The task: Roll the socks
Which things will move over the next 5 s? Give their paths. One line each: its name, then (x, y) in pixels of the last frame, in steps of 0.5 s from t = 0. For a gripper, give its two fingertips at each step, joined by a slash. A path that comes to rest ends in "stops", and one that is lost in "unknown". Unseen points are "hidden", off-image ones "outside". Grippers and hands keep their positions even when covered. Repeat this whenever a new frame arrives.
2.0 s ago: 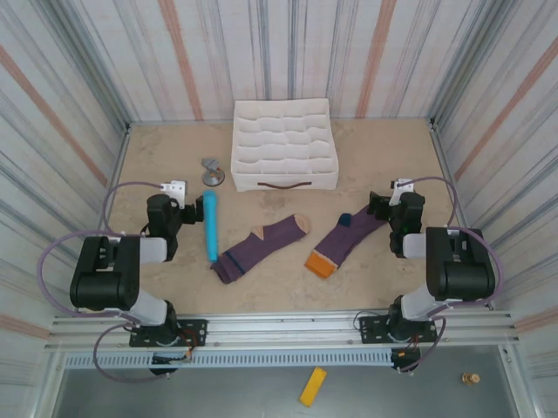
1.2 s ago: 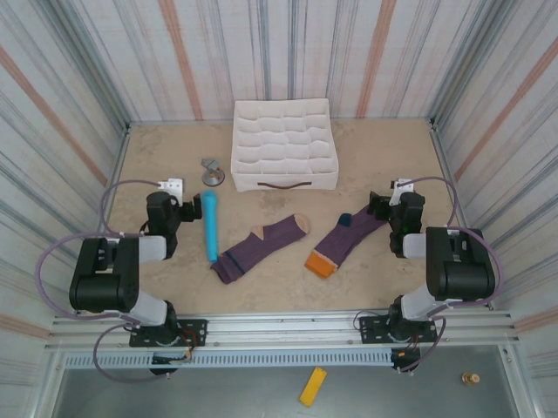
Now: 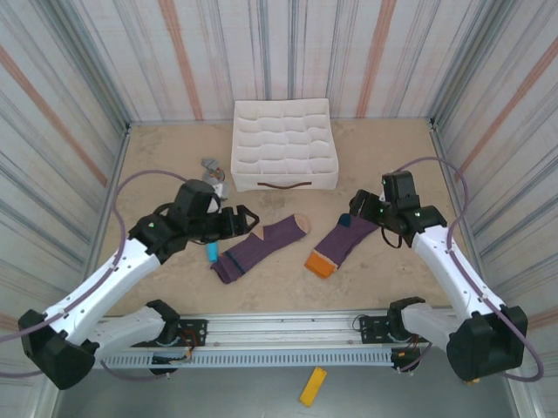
purple sock with orange cuff: (349, 235) (349, 235) (349, 235) (349, 235) (350, 234) (350, 233) (350, 233) (351, 231) (358, 227) stops
robot's left gripper: (233, 226)/(257, 220) (288, 262)/(304, 253) (306, 269)/(317, 261) (305, 272)/(315, 264) (310, 267)/(315, 263) (301, 261)/(301, 261) (289, 263)/(305, 253) (307, 256)/(316, 250) (312, 254)/(315, 252) stops
robot's right gripper: (351, 203)/(379, 214) (345, 225)/(373, 238) (341, 227)/(368, 240) (340, 226)/(366, 238) (338, 234)/(367, 242) (324, 252)/(351, 248) (311, 250)/(338, 243) (318, 246)/(346, 241) (325, 246)/(353, 243) (331, 257)/(353, 260) (330, 262)/(344, 271)

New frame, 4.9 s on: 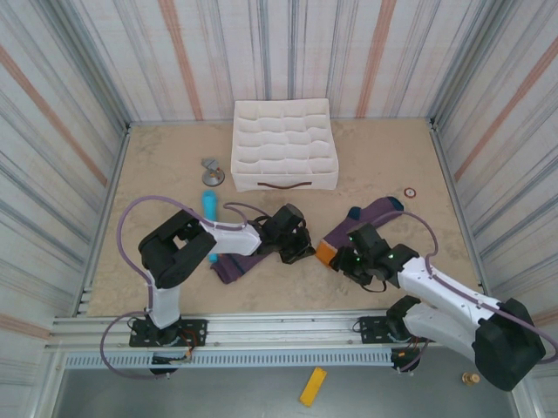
purple sock with orange cuff: (358, 226) (358, 226) (358, 226) (358, 226) (359, 225) (359, 225) (359, 225) (359, 225) (358, 226) (348, 229) (341, 233)
robot's left gripper: (313, 252)/(314, 252) (314, 252)/(314, 252) (314, 252)/(314, 252) (309, 253)/(320, 245) (310, 256)/(321, 246) (314, 258)/(325, 247) (319, 258)/(329, 246) (318, 256)/(324, 248) (316, 251)/(318, 250) (305, 253)/(305, 253) (286, 255)/(287, 254)
robot's right gripper: (331, 263)/(346, 272) (331, 263)/(343, 273) (327, 259)/(337, 267) (333, 260)/(333, 261) (332, 259)/(332, 260) (330, 255)/(331, 256) (330, 253)/(330, 254) (329, 252)/(330, 253) (319, 240)/(333, 252) (305, 252)/(332, 249) (297, 271)/(317, 258)

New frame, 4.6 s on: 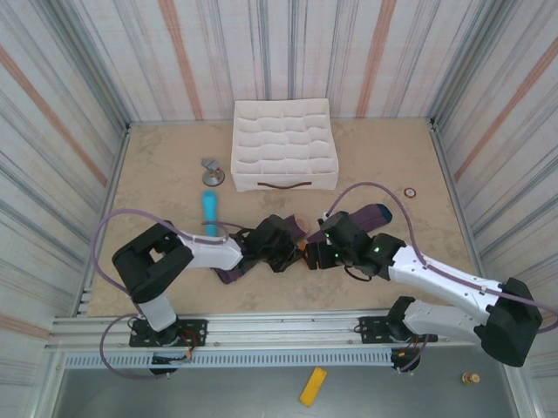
purple sock with orange cuff: (345, 230) (339, 233) (334, 236) (332, 237) (333, 235) (334, 234) (333, 234) (337, 233) (344, 232) stops
robot's left gripper: (302, 254)/(302, 254) (286, 256)/(286, 255) (285, 261)/(286, 260) (286, 261)/(287, 260) (289, 260)/(290, 259) (291, 258)/(292, 257) (282, 263)/(293, 246) (281, 249)/(295, 236) (287, 254)/(297, 248) (294, 259)/(304, 254) (303, 254)/(312, 250)
robot's right gripper: (304, 254)/(330, 249) (294, 273)/(313, 261) (288, 276)/(302, 265) (291, 272)/(301, 263) (289, 270)/(304, 259) (295, 265)/(302, 259) (297, 263)/(297, 263) (304, 265)/(305, 265) (312, 261)/(313, 261) (314, 258)/(315, 258) (314, 256)/(315, 257)

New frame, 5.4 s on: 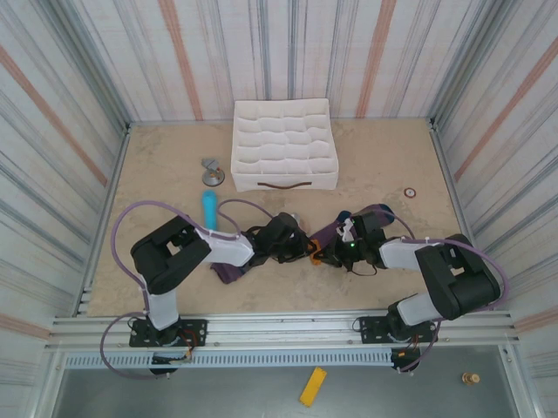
purple sock with orange cuff: (349, 231) (350, 232) (346, 234) (340, 236) (339, 238) (337, 239) (337, 238) (340, 237) (345, 235) (350, 234) (353, 233)
robot's left gripper: (308, 251)/(315, 248) (310, 248)/(312, 248) (303, 253)/(305, 252) (296, 256)/(298, 254) (296, 257)/(298, 255) (296, 257)/(298, 255) (294, 257)/(303, 249) (288, 246)/(303, 234) (290, 249)/(304, 240) (298, 258)/(310, 252) (304, 252)/(314, 247)
robot's right gripper: (315, 256)/(315, 257) (315, 255)/(316, 256) (304, 243)/(320, 244) (298, 268)/(314, 254) (293, 272)/(305, 257) (298, 269)/(305, 260) (302, 264)/(304, 263) (307, 261)/(309, 260) (311, 258)/(313, 258) (317, 255)/(318, 256) (321, 253)/(321, 254)

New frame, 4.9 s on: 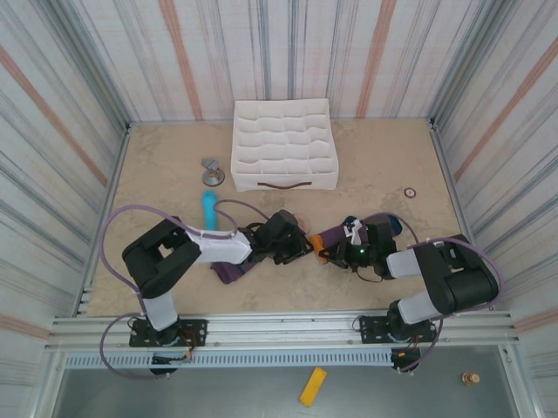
purple sock with orange cuff: (353, 233) (355, 233) (356, 233) (346, 237) (339, 240) (337, 240) (338, 240) (341, 238) (346, 238) (352, 237) (358, 237)
robot's left gripper: (302, 254)/(312, 248) (311, 248)/(319, 244) (314, 245)/(316, 245) (301, 251)/(302, 250) (295, 254)/(296, 253) (294, 253)/(295, 252) (294, 252)/(295, 251) (285, 251)/(300, 239) (293, 244)/(308, 234) (299, 254)/(314, 247) (309, 253)/(322, 247)
robot's right gripper: (321, 253)/(321, 254) (321, 253)/(322, 254) (322, 251)/(324, 253) (311, 250)/(328, 249) (302, 273)/(320, 259) (294, 268)/(307, 254) (300, 259)/(302, 258) (304, 260)/(305, 260) (319, 258)/(320, 258) (328, 257)/(329, 257) (332, 257)/(333, 257)

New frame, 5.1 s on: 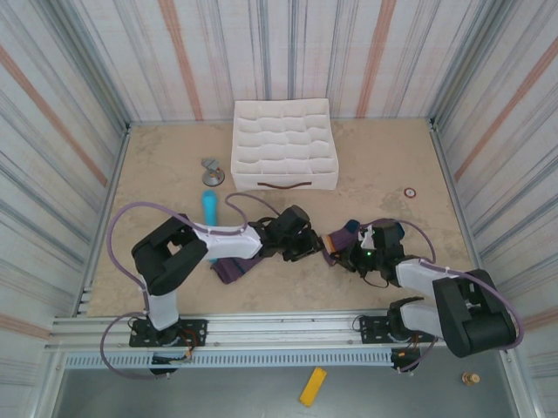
purple sock with orange cuff: (359, 237) (360, 237) (360, 237) (346, 239) (337, 239) (336, 241) (337, 241) (341, 240) (353, 239) (358, 239) (361, 239)
robot's left gripper: (310, 252)/(323, 247) (319, 248)/(328, 245) (322, 246)/(323, 245) (306, 248)/(308, 247) (296, 248)/(298, 247) (295, 250)/(297, 249) (292, 251)/(299, 248) (288, 240)/(305, 231) (290, 239)/(306, 231) (297, 243)/(311, 237) (313, 245)/(327, 241)
robot's right gripper: (332, 256)/(332, 257) (331, 255)/(331, 256) (330, 252)/(334, 257) (313, 255)/(329, 254) (301, 273)/(317, 260) (297, 265)/(309, 253) (302, 259)/(303, 258) (308, 258)/(310, 257) (326, 253)/(327, 253) (332, 252)/(333, 253) (335, 253)/(336, 254)

